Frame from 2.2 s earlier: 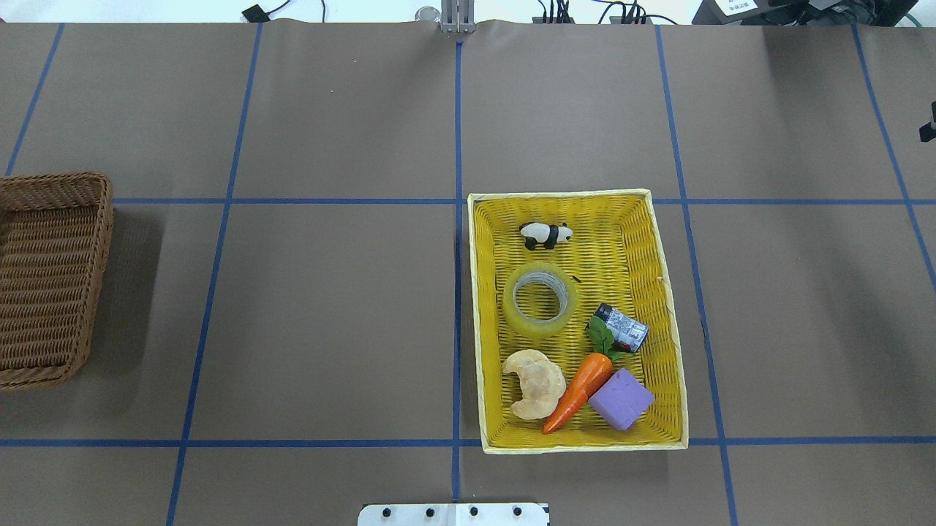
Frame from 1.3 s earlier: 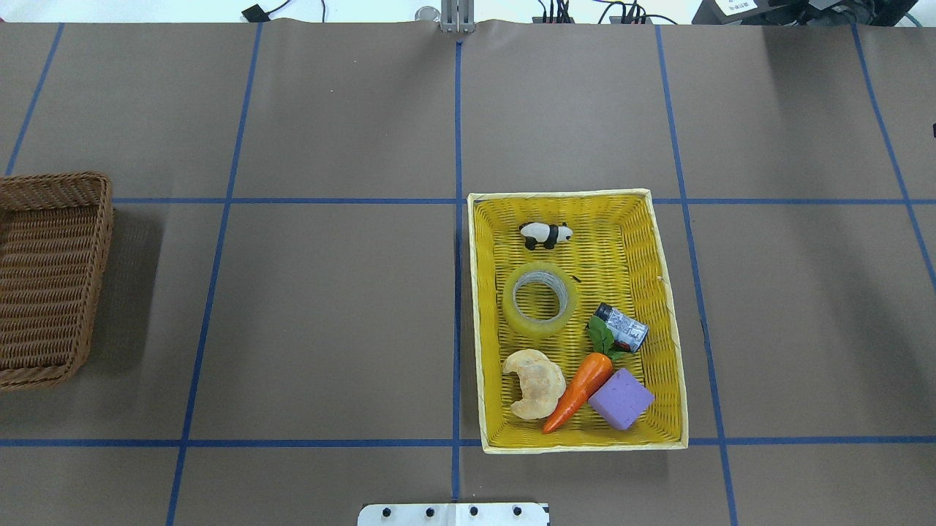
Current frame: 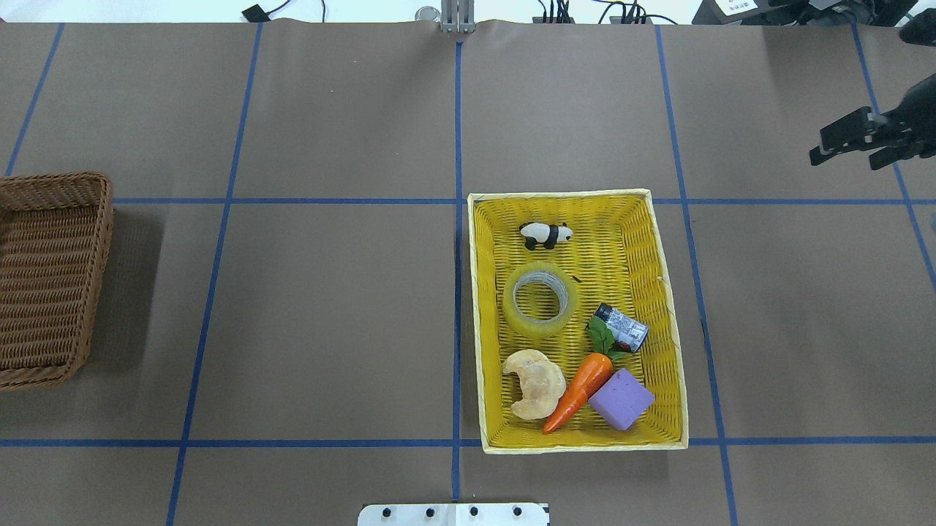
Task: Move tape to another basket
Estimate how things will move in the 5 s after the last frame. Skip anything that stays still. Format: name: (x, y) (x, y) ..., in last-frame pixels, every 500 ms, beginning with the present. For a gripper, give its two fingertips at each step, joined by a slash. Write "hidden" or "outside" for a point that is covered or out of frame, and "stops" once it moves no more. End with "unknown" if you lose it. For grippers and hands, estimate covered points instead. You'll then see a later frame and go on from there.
yellow tape roll: (538, 300) (538, 300) (538, 300) (538, 300) (538, 300) (538, 300) (538, 300) (538, 300) (540, 273) (539, 240) (477, 247)
robot's left gripper: outside outside outside outside outside outside outside outside outside outside outside/(44, 138)
robot's right gripper: (812, 160)/(868, 164) (644, 204)/(700, 208) (559, 263)/(608, 256) (561, 272)/(596, 257) (556, 282)/(589, 265) (558, 290)/(586, 271) (556, 289)/(583, 269) (551, 284)/(571, 269) (564, 259)/(574, 253) (563, 232)/(574, 228) (508, 242)/(519, 241)

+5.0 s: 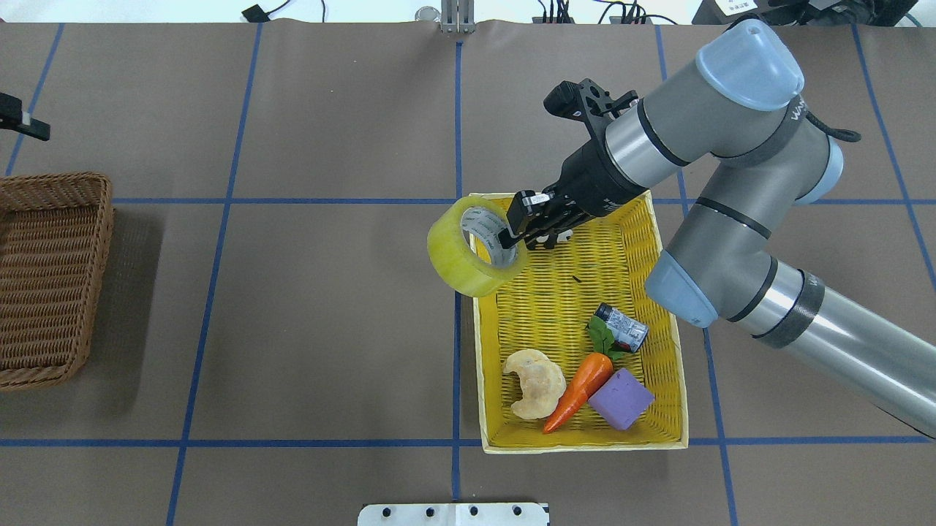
yellow tape roll: (474, 247) (444, 227) (394, 207) (382, 208) (370, 209) (357, 214) (349, 225) (302, 210) (204, 180) (88, 159) (29, 149)
robot's left gripper: (6, 150)/(51, 137) (138, 152)/(170, 123) (244, 172)/(260, 126) (305, 198)/(296, 137) (325, 213)/(310, 151) (348, 225)/(330, 168) (353, 207)/(348, 187) (336, 197)/(331, 181) (191, 138)/(183, 123) (84, 139)/(83, 130) (33, 155)/(40, 149)
robot's right gripper: (505, 242)/(516, 241) (466, 223)/(477, 226) (425, 220)/(435, 227) (413, 230)/(419, 239) (391, 229)/(397, 239) (376, 234)/(382, 244) (370, 229)/(384, 253) (388, 202)/(410, 246) (484, 150)/(510, 179) (584, 101)/(619, 127) (728, 95)/(773, 106)

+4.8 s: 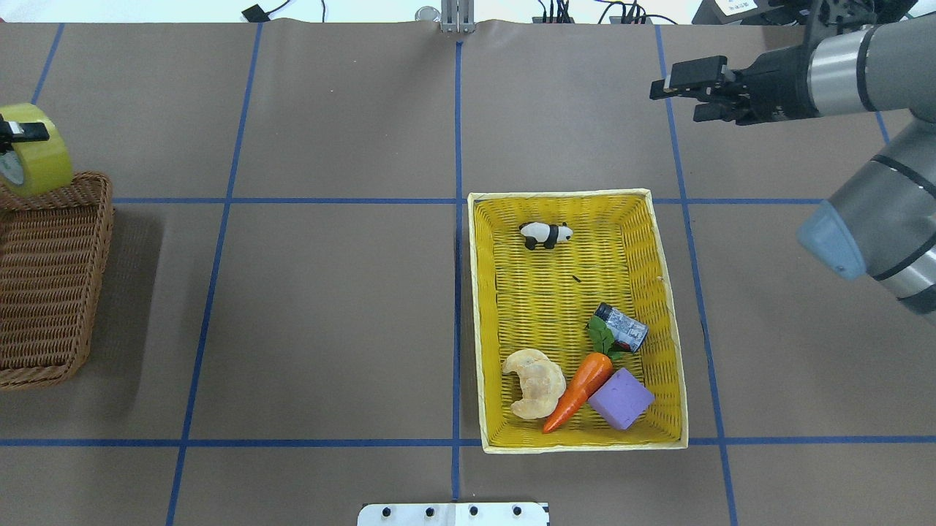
yellow tape roll: (29, 149) hidden hidden (12, 254) (22, 265) (33, 277) (39, 283) stops
robot's left gripper: (56, 139)/(60, 132) (3, 196)/(13, 192) (8, 232)/(20, 228) (41, 240)/(54, 237) (65, 275)/(78, 272) (55, 282)/(84, 277) (6, 235)/(58, 231) outside outside outside outside
robot's right gripper: (654, 93)/(694, 113) (787, 112)/(837, 115) (844, 149)/(897, 150) (850, 161)/(903, 163) (853, 172)/(906, 175) (848, 178)/(900, 180) (846, 179)/(898, 181) (894, 164)/outside outside outside outside

